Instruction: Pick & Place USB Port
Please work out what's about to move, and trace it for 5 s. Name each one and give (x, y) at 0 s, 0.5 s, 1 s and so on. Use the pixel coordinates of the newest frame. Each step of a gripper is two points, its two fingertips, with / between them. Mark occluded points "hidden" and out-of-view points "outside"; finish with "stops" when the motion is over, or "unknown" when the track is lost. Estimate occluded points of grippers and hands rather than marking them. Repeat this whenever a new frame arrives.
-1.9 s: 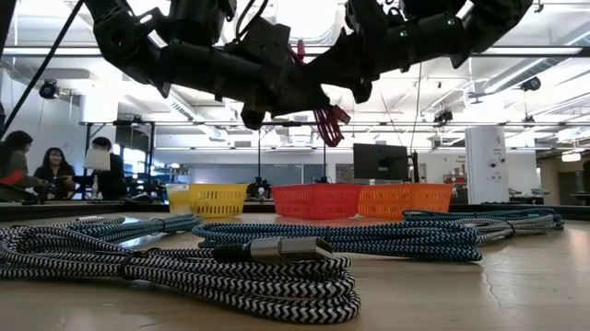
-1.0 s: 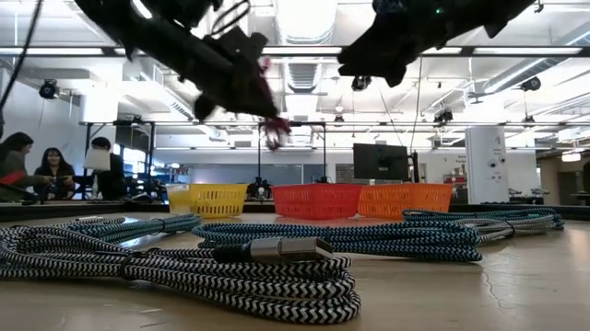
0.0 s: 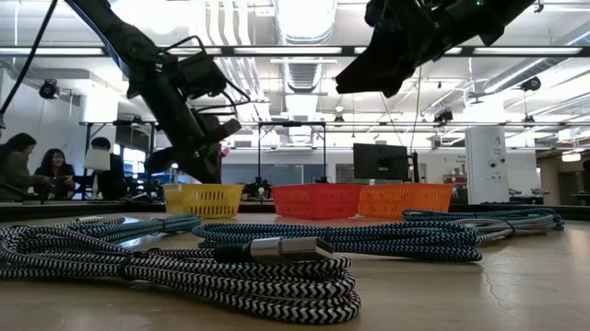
red braided cable: (218, 179) (215, 189) stops
blue braided cable: (483, 220) (483, 220) (483, 220) (483, 220) (483, 220) (483, 220) (483, 220) (483, 220) (483, 220) (483, 220) (420, 169)
robot's left gripper: (215, 189)/(217, 188) (209, 186)/(218, 183) (205, 164)/(212, 164) (219, 167)/(224, 167) (214, 183)/(219, 183) (211, 179)/(215, 179) (243, 134)/(246, 132) (251, 133)/(253, 131) (267, 147)/(271, 144) (268, 144)/(273, 142) (270, 142)/(275, 139)
robot's right gripper: (337, 83)/(337, 91) (337, 83)/(337, 90) (339, 86)/(339, 93) (339, 86)/(339, 93) (339, 87)/(339, 94) (340, 88)/(340, 94) (352, 114)/(351, 120) (349, 148)/(347, 153) (421, 191)/(416, 192) (440, 235)/(436, 231) (396, 185)/(396, 185)

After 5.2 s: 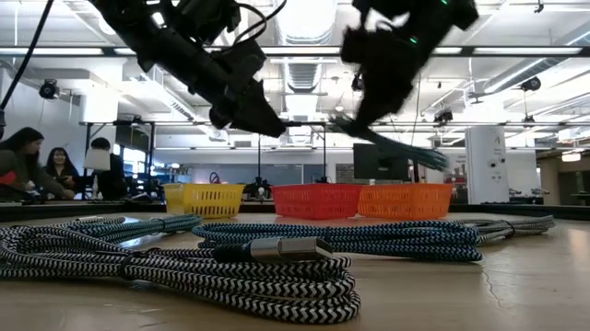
blue braided cable: (389, 143) (332, 141) (320, 164) (321, 179) (323, 196) stops
robot's left gripper: (277, 134)/(282, 130) (277, 124)/(282, 120) (273, 128)/(277, 125) (270, 132)/(274, 130) (269, 134)/(272, 131) (267, 137)/(270, 134) (265, 138)/(268, 133) (248, 150)/(251, 144) (231, 141)/(234, 134) (228, 145)/(231, 138) (228, 145)/(231, 138)
robot's right gripper: (350, 136)/(350, 136) (296, 111)/(297, 113) (286, 160)/(288, 161) (297, 174)/(299, 174) (297, 195)/(300, 194) (311, 161)/(313, 161) (329, 152)/(327, 155) (334, 123)/(329, 132) (333, 179)/(328, 187) (358, 231)/(349, 234) (347, 206)/(336, 215)

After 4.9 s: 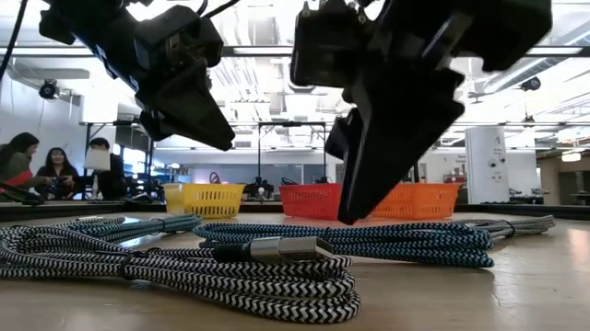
blue braided cable: (345, 243) (345, 242) (332, 239) (312, 208) (310, 143) (315, 172) (315, 183) stops
blue braided cable: (132, 229) (132, 229) (132, 229) (132, 229) (132, 229) (132, 229) (132, 229) (132, 229) (132, 229) (141, 230) (155, 222)
robot's left gripper: (228, 145)/(231, 138) (227, 145)/(230, 139) (227, 145)/(230, 138) (228, 144)/(231, 137) (230, 143)/(234, 138) (222, 153)/(225, 148) (217, 160)/(221, 156) (205, 168)/(209, 161) (177, 207)/(184, 201) (184, 240)/(192, 236) (230, 181)/(231, 181)
robot's right gripper: (356, 212)/(346, 218) (340, 211)/(330, 219) (341, 252)/(334, 253) (326, 188)/(326, 188) (310, 119)/(310, 119) (316, 176)/(316, 175) (313, 185)/(315, 184) (327, 154)/(330, 154) (328, 141)/(330, 142) (329, 144)/(331, 144) (326, 133)/(326, 135)

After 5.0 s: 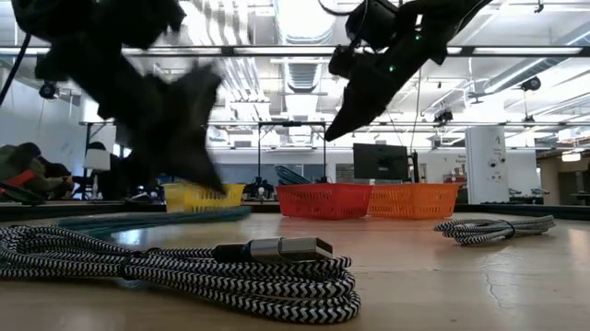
blue braided cable: (154, 222) (170, 227) (170, 227) (169, 227) (206, 184) (242, 114) (273, 40) (281, 45) (281, 44) (287, 52) (314, 78)
robot's left gripper: (224, 193)/(224, 193) (241, 129)/(241, 129) (218, 204)/(222, 196) (211, 232)/(214, 230) (234, 198)/(235, 197) (268, 52)/(269, 51) (287, 20)/(288, 19) (296, 30)/(297, 29) (299, 25)/(299, 23) (298, 28)/(300, 25) (297, 40)/(299, 35)
robot's right gripper: (326, 137)/(326, 138) (346, 76)/(344, 81) (353, 91)/(350, 95) (353, 91)/(350, 95) (353, 91)/(351, 95) (350, 60)/(347, 64) (305, 71)/(302, 78) (285, 46)/(279, 58) (281, 35)/(275, 48) (279, 47)/(278, 50) (321, 98)/(320, 99)

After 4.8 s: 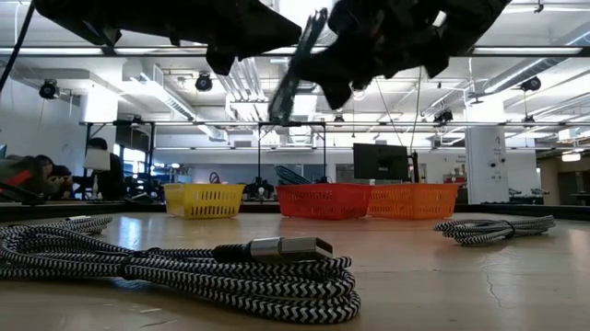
blue braided cable: (298, 67) (348, 99) (331, 154) (324, 173) (320, 184) (321, 191) stops
black-and-white braided cable: (494, 229) (494, 229) (494, 229) (494, 229) (494, 229) (494, 229) (494, 229) (491, 228) (482, 226) (472, 224) (437, 178)
robot's left gripper: (297, 39)/(300, 34) (296, 45)/(299, 40) (295, 49)/(298, 44) (293, 59)/(296, 55) (294, 59)/(296, 54) (293, 59)/(296, 55) (291, 71)/(294, 66) (290, 72)/(293, 68) (290, 74)/(293, 70) stops
robot's right gripper: (294, 71)/(294, 72) (348, 108)/(348, 108) (332, 166)/(332, 166) (329, 181)/(329, 181) (328, 186)/(330, 184) (339, 133)/(342, 132) (385, 103)/(383, 106) (501, 145)/(488, 152) (525, 204)/(505, 208) (502, 236)/(484, 235) (474, 178)/(473, 178)

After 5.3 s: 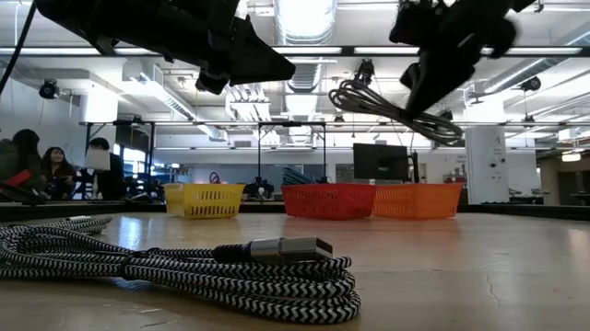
black-and-white braided cable: (395, 112) (401, 147) (403, 176) (399, 188) (400, 191) stops
black-and-white braided cable: (175, 271) (175, 271) (175, 271) (175, 271) (175, 271) (175, 271) (175, 271) (175, 271) (175, 271) (217, 236) (309, 167)
robot's left gripper: (290, 75)/(293, 71) (290, 75)/(293, 71) (290, 75)/(293, 71) (290, 76)/(292, 72) (290, 76)/(292, 72) (293, 72)/(295, 67) (256, 94)/(248, 80) (216, 147)/(179, 117) (157, 263)/(102, 256) (168, 258)/(164, 257) (287, 168)/(287, 167)
robot's right gripper: (408, 120)/(408, 121) (409, 143)/(409, 143) (399, 180)/(400, 180) (403, 191)/(404, 190) (402, 191)/(404, 190) (379, 162)/(381, 162) (370, 147)/(369, 148) (364, 142)/(364, 144) (363, 142)/(363, 144) (362, 140)/(362, 143) (357, 104)/(354, 110)

